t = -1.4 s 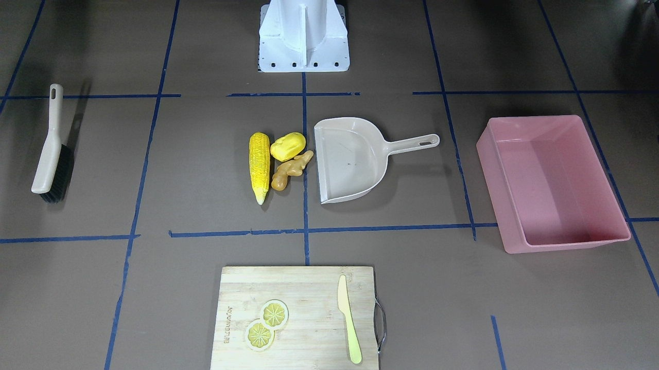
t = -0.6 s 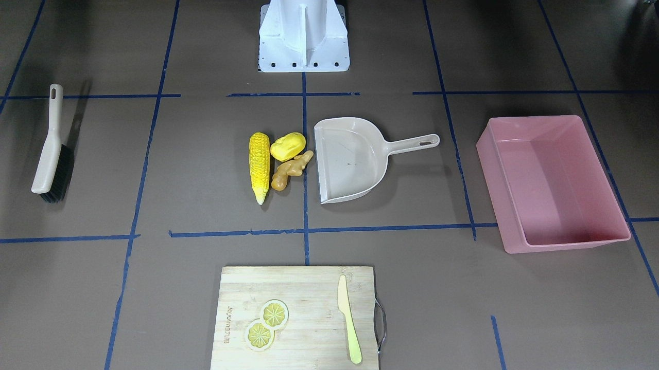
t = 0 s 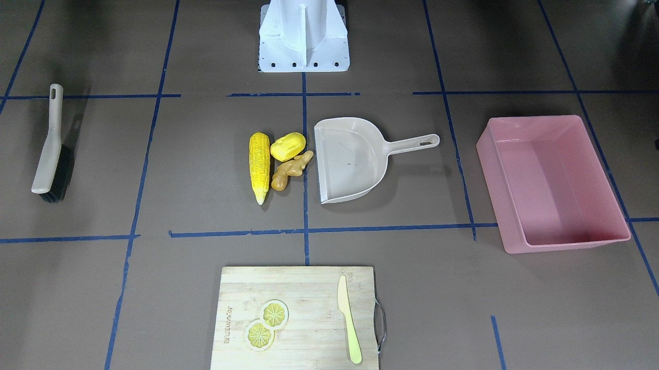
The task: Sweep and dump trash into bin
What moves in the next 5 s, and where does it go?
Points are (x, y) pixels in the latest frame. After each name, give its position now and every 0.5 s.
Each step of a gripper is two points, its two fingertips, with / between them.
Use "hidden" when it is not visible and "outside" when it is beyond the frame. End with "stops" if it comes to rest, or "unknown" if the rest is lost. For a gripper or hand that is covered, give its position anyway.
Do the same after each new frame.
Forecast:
white hand brush with black bristles: (51, 150) (51, 150) (51, 150) (51, 150) (51, 150) (70, 157) (93, 166) (116, 172) (140, 171) (164, 169) (191, 165)
robot's left gripper: outside/(658, 146) (635, 177)/(594, 159) (577, 195)/(540, 169) (537, 196)/(502, 170) (498, 192)/(466, 164) (456, 185)/(434, 153) (418, 167)/(406, 135) (410, 161)/(400, 131) (413, 160)/(404, 132) (411, 158)/(406, 143) (411, 160)/(407, 149)
robot's right gripper: outside (35, 130)/outside (65, 122)/(30, 125) (74, 122)/(42, 123) (74, 119)/(52, 120) (73, 116)/(63, 117) (106, 126)/(96, 128) (132, 132)/(122, 135) (161, 134)/(151, 136) (177, 130)/(167, 132) (205, 123)/(196, 125)

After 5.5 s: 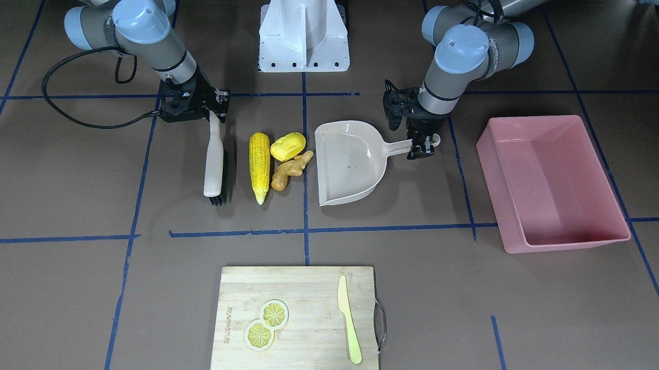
white hand brush with black bristles: (215, 160) (228, 157) (252, 154) (256, 155) (253, 157) (230, 163) (157, 179) (141, 185) (125, 192) (115, 196) (115, 196)
white dustpan: (358, 160) (350, 159) (335, 160) (326, 162) (318, 165) (320, 171) (361, 189) (458, 190) (556, 190) (626, 191) (643, 195)
yellow corn cob: (259, 165) (259, 165) (273, 163) (283, 161) (291, 158) (304, 160) (344, 176) (441, 176) (539, 177) (596, 180) (569, 191)
yellow toy potato: (288, 146) (288, 146) (300, 138) (306, 140) (311, 146) (322, 153) (361, 165) (458, 165) (556, 165) (620, 166) (617, 169)
ginger root: (290, 170) (290, 170) (295, 177) (301, 181) (306, 183) (320, 190) (368, 210) (470, 210) (572, 211) (636, 211) (621, 208)
robot's left gripper: (411, 159)/(408, 148) (404, 157)/(402, 147) (387, 158)/(386, 148) (375, 164)/(374, 153) (369, 166)/(368, 156) (365, 166)/(363, 156) (422, 180)/(416, 168) (568, 175)/(556, 162) outside outside outside
robot's right gripper: (226, 119)/(217, 120) (239, 116)/(230, 117) (260, 115)/(251, 116) (290, 112)/(281, 114) (289, 111)/(280, 113) (259, 113)/(249, 115) (186, 132)/(176, 133) (151, 146)/(140, 146) (149, 148)/(138, 149) stops

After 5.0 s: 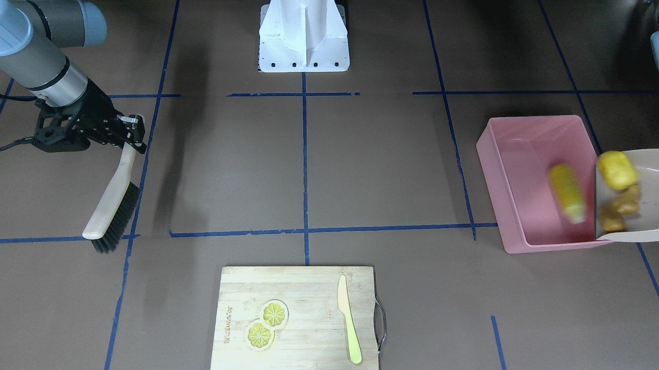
white hand brush with black bristles: (115, 196) (115, 196) (105, 196) (93, 195) (82, 195) (75, 195) (70, 194) (56, 179) (42, 165) (28, 152) (39, 160)
white dustpan: (645, 195) (646, 195) (617, 196) (565, 193) (437, 173) (366, 156) (350, 143) stops
yellow corn cob: (567, 192) (518, 198) (512, 198) stops
yellow toy potato: (617, 170) (572, 174) hidden hidden (565, 175) stops
ginger root: (620, 208) (566, 217) hidden hidden (558, 217) stops
robot's left gripper: outside outside outside (641, 187)/(631, 172) (475, 172)/(471, 159) (420, 152)/(418, 141) (401, 140)/(400, 130) (400, 142)/(399, 129) (436, 155)/(426, 126) (528, 173)/(501, 142) (546, 171)/(515, 139)
robot's right gripper: (149, 151)/(138, 152) (150, 151)/(139, 152) (149, 150)/(138, 151) (128, 149)/(117, 149) (118, 150)/(107, 150) (116, 151)/(106, 151) (115, 151)/(104, 151) (116, 151)/(105, 152) (86, 136)/(76, 136) (59, 114)/(49, 113) (60, 122)/(50, 123)

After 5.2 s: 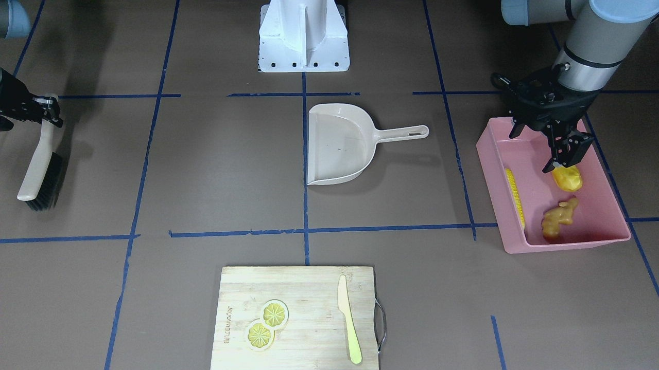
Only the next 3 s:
robot's left gripper: (546, 171)/(515, 139) (549, 171)/(517, 140) (637, 174)/(592, 145) outside outside outside outside
robot's right gripper: (65, 125)/(55, 126) (72, 125)/(50, 127) (18, 119)/outside outside outside outside outside

